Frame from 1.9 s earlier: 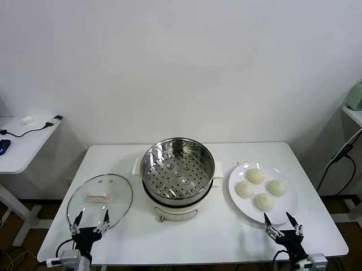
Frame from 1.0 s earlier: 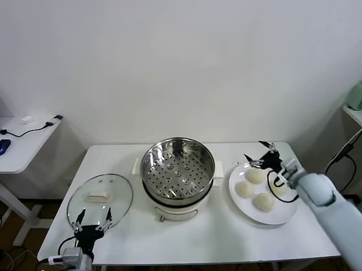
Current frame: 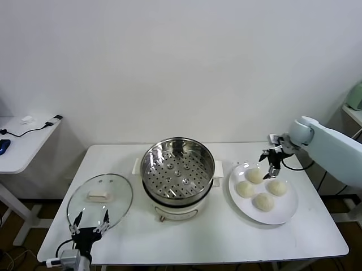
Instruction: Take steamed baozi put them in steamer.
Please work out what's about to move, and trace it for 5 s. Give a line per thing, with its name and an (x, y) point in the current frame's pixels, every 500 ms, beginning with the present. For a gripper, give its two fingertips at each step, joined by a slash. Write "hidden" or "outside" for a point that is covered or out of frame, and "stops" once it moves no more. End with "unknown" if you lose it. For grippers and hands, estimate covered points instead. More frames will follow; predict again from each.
white baozi: (256, 176) (256, 176) (255, 176) (251, 170) (235, 148) (192, 140) (183, 151) (179, 156) stops
robot's left gripper: (82, 212)/(107, 210) (83, 214)/(108, 212) (81, 214)/(106, 212) (82, 215)/(108, 213) (84, 213)/(109, 211) (86, 214)/(112, 213) (88, 215)/(113, 214) (87, 215)/(112, 214) stops
robot's right gripper: (260, 165)/(264, 183) (257, 168)/(261, 185) (256, 171)/(259, 185) (253, 165)/(257, 179) (220, 127)/(229, 141) (176, 148)/(193, 156) (173, 155)/(189, 160) (169, 154)/(188, 160) (184, 135)/(203, 146) (237, 147)/(246, 166) (245, 170)/(249, 188)

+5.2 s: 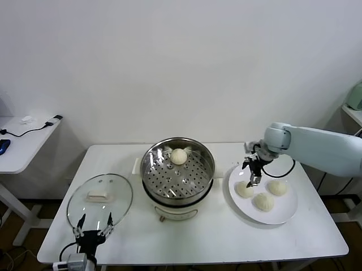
white baozi: (245, 189) (244, 189) (243, 187) (245, 168) (201, 149) (170, 157) (161, 167) (159, 170) stops
robot's left gripper: (85, 214)/(110, 213) (87, 215)/(113, 213) (87, 215)/(112, 213) (90, 214)/(115, 213) (92, 212)/(117, 211) (94, 213)/(119, 212) (95, 213)/(120, 212) (95, 213)/(121, 213) stops
robot's right gripper: (244, 173)/(248, 192) (246, 182)/(249, 200) (245, 182)/(247, 196) (243, 156)/(246, 171) (194, 139)/(197, 155) (166, 156)/(168, 173) (161, 164)/(162, 179) (158, 162)/(160, 182) (177, 140)/(181, 160) (243, 153)/(250, 172) (261, 180)/(268, 200)

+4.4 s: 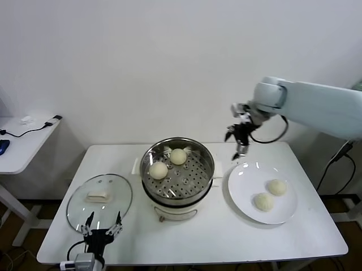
white baozi: (264, 202) (264, 202) (263, 202) (263, 201) (258, 190) (231, 158) (180, 171) (175, 187) (173, 190) stops
robot's right gripper: (237, 148)/(243, 168) (260, 178)/(267, 197) (263, 189)/(268, 209) (264, 194)/(268, 213) (262, 186)/(266, 201) (216, 143)/(225, 157) (175, 172)/(190, 179) (168, 192)/(184, 196) (162, 190)/(185, 194) (204, 147)/(224, 158) (265, 152)/(277, 170)

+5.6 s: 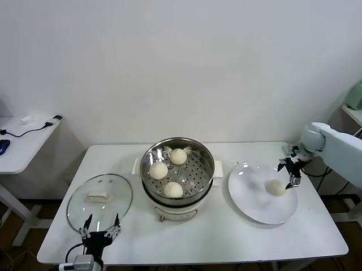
white baozi: (277, 187) (277, 187) (276, 184) (262, 168) (212, 149) (197, 162) (196, 170) (197, 173) stops
robot's left gripper: (92, 215)/(117, 214) (92, 216)/(118, 215) (94, 216)/(119, 215) (95, 214)/(121, 214) (95, 213)/(120, 213) (95, 215)/(120, 214) (94, 214)/(120, 213) (94, 214)/(120, 213) (93, 207)/(119, 205) (85, 200)/(111, 196) (79, 197)/(106, 195)
robot's right gripper: (280, 174)/(288, 192) (277, 179)/(283, 197) (278, 182)/(282, 196) (264, 157)/(267, 170) (209, 138)/(211, 152) (198, 159)/(199, 173) (199, 166)/(201, 183) (191, 155)/(193, 175) (190, 117)/(182, 136) (242, 100)/(223, 110) (285, 142)/(263, 142)

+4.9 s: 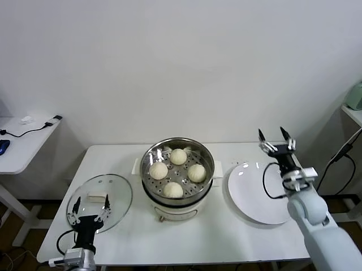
glass lid with white handle: (100, 203) (100, 203) (100, 203) (100, 203) (100, 203) (100, 203) (97, 202) (86, 194) (92, 175) (131, 167) (163, 166)
robot's left gripper: (80, 197)/(107, 195) (68, 194)/(95, 197) (76, 195)/(90, 204) (84, 191)/(92, 202) (88, 183)/(95, 194) (92, 184)/(95, 191) (93, 189)/(93, 190) (74, 181)/(74, 182) (77, 157)/(78, 158) (120, 148)/(121, 150) (155, 146)/(156, 148)
robot's right gripper: (281, 131)/(259, 133) (288, 183)/(266, 180) (286, 207)/(263, 205) (283, 213)/(260, 212) (283, 215)/(259, 214) (282, 216)/(259, 215) (282, 215)/(259, 214) (282, 214)/(259, 213) (279, 213)/(256, 213) (278, 213)/(254, 213) (281, 215)/(257, 215)

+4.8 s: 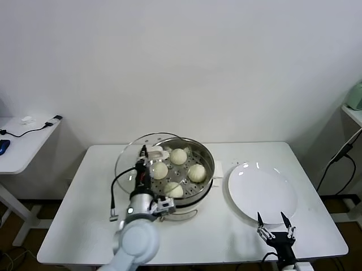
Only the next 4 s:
glass lid with white handle: (152, 166) (180, 165) (179, 170) stops
robot's left gripper: (141, 146)/(142, 148) (170, 145)/(171, 147) (177, 149)/(177, 150) (171, 149)/(171, 151) (170, 150)/(171, 152) (169, 147)/(172, 158) (169, 146)/(182, 162) (124, 142)/(152, 148) (78, 172)/(106, 170)
robot's right gripper: (279, 214)/(256, 214) (283, 217)/(259, 216) (283, 219)/(260, 218) (282, 219)/(258, 218) (283, 218)/(259, 217) (282, 216)/(258, 215) (280, 213)/(256, 213) (280, 208)/(256, 208) (280, 207)/(257, 205)

